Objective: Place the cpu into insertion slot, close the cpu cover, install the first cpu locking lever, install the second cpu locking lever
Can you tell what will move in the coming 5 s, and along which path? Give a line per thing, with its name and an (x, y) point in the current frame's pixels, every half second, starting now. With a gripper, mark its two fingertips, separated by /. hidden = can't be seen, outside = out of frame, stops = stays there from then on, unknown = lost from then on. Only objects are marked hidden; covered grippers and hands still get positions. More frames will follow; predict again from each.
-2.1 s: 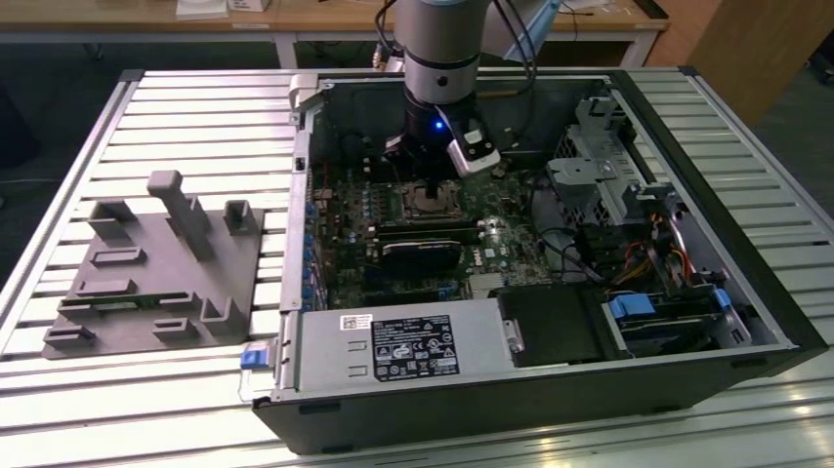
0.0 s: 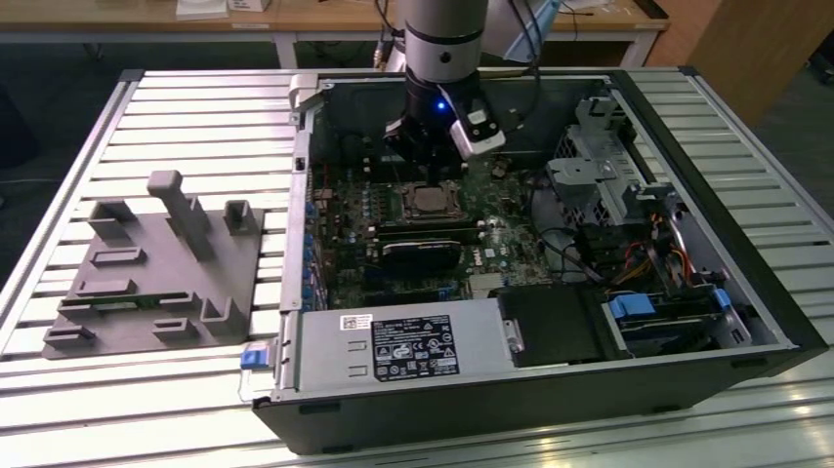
gripper: (433, 188)/(433, 188) (433, 187)/(432, 187) (425, 187)/(424, 187) (411, 188)/(411, 188) (400, 189)/(400, 189) (394, 189)/(394, 189) (392, 188)/(392, 188) (392, 185)/(391, 185) (391, 181)/(390, 181) (387, 175)/(386, 175) (384, 169)/(384, 169)

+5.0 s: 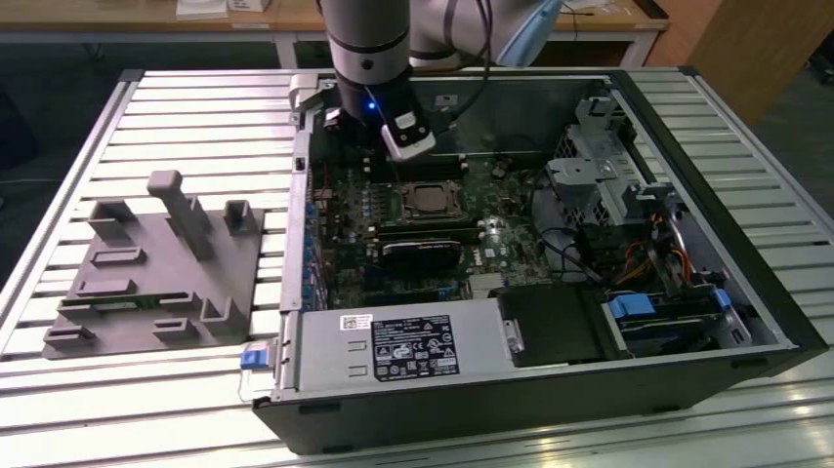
first metal CPU locking lever: (392, 166) (394, 165) (399, 165) (405, 164) (418, 169) (424, 172) stops
gripper: (384, 169)/(384, 169) (382, 162)/(381, 162) (381, 159)/(381, 159) (391, 159)/(391, 159) (406, 158)/(405, 158) (414, 158)/(414, 158) (414, 158)/(414, 158) (417, 159)/(416, 159) (421, 162)/(421, 162) (422, 168)/(422, 168) (425, 171)/(424, 171)

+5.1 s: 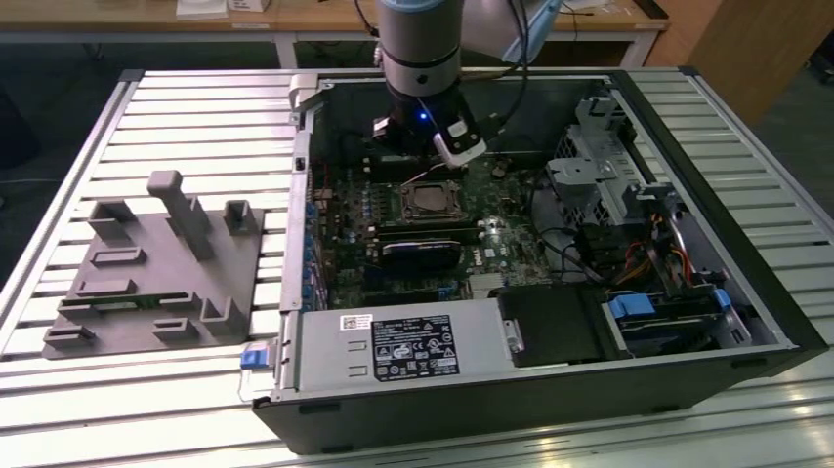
second metal CPU locking lever: (451, 196) (451, 196) (451, 196) (451, 196) (451, 196) (441, 199) (429, 203) stops

